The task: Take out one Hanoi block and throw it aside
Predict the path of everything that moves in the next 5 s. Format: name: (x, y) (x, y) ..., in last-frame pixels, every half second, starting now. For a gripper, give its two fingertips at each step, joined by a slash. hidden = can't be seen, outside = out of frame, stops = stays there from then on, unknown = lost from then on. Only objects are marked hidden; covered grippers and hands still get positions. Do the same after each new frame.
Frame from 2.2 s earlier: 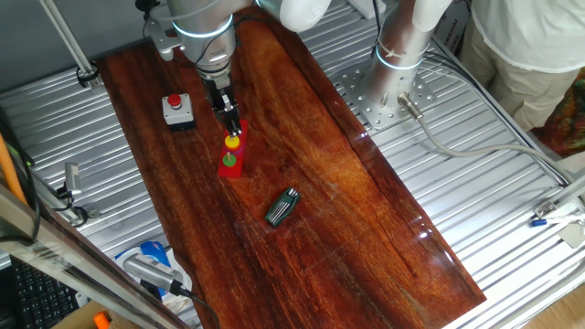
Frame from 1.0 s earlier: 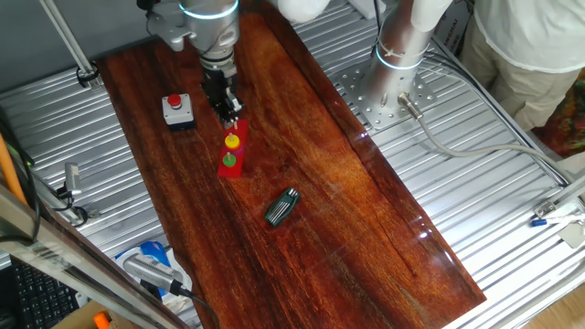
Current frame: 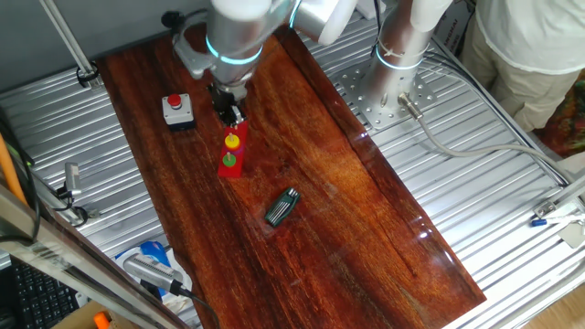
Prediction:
gripper: (224, 123)/(223, 122) (228, 132)/(222, 122) (230, 140)/(223, 128) (229, 143)/(222, 131) (231, 150)/(221, 133) (230, 146)/(221, 131) (227, 141)/(224, 135) (229, 149)/(222, 136) (230, 150)/(221, 136) (226, 142)/(223, 136) (229, 145)/(222, 135)

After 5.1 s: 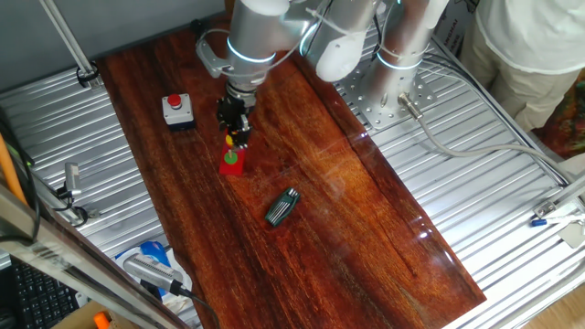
yellow Hanoi disc: (233, 140) (233, 140) (232, 134) (231, 129) stops
red Hanoi tower base with pegs and stacked discs: (234, 146) (234, 146) (233, 140) (232, 135) stops
gripper: (232, 148)/(223, 135) (237, 157)/(221, 135) (231, 139)/(218, 122) (227, 111)/(215, 94) (237, 127)/(225, 113) (231, 129)/(220, 114) (229, 133)/(218, 118) stops

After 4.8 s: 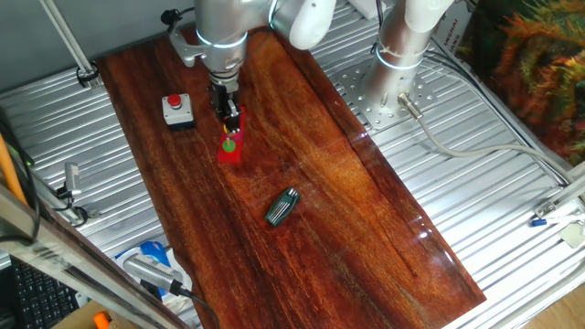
gripper: (229, 134)/(219, 119) (230, 135)/(220, 120) (229, 134)/(220, 121) (227, 133)/(222, 124) (224, 128)/(224, 128) (224, 127)/(224, 127) (225, 116)/(215, 106) (223, 120)/(204, 99) (225, 119)/(202, 98) (221, 118)/(208, 104) (219, 111)/(217, 108)

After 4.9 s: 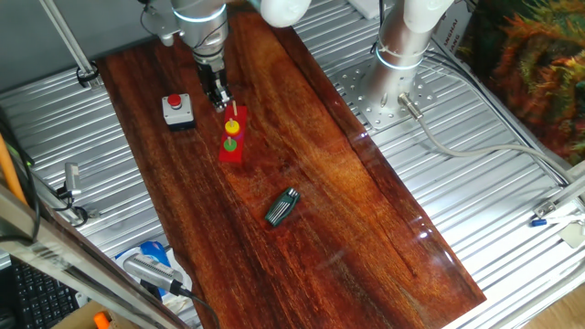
gripper: (219, 112)/(216, 107) (221, 108)/(221, 108) (224, 110)/(224, 110) (230, 114)/(230, 114) (230, 117)/(229, 116) (232, 125)/(226, 115) (237, 131)/(223, 110) (237, 132)/(223, 110) (235, 132)/(225, 117) stops

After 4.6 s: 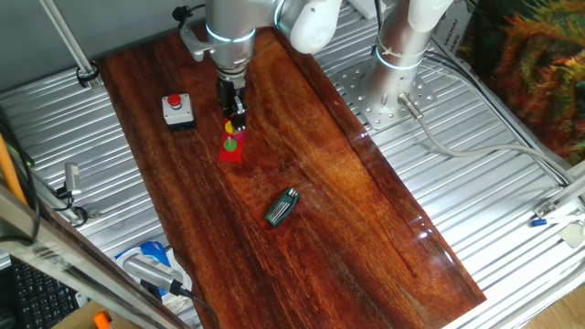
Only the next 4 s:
yellow Hanoi disc: (232, 127) (231, 125) (230, 123) (229, 118) (235, 111) (250, 107) (254, 119) (256, 127) (256, 127)
gripper: (235, 132)/(226, 118) (233, 131)/(227, 122) (233, 129)/(227, 121) (232, 121)/(227, 113) (234, 115)/(230, 107) (252, 111)/(248, 103) stops

